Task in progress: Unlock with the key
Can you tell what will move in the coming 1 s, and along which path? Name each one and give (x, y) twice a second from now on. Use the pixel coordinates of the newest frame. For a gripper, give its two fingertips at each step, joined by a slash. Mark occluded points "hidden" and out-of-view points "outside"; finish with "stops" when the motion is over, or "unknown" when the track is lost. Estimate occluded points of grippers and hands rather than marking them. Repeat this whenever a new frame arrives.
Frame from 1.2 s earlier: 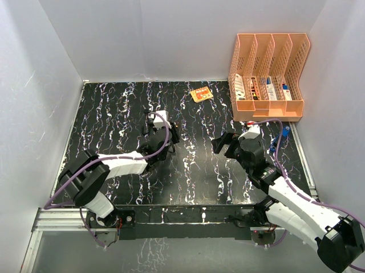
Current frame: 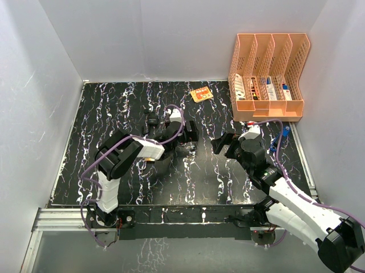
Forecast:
robot's left gripper: (183, 132)/(199, 131) (164, 121)/(181, 120) (141, 148)/(156, 145)
robot's right gripper: (213, 140)/(229, 143) (217, 141)/(233, 144) (222, 144)/(239, 147)

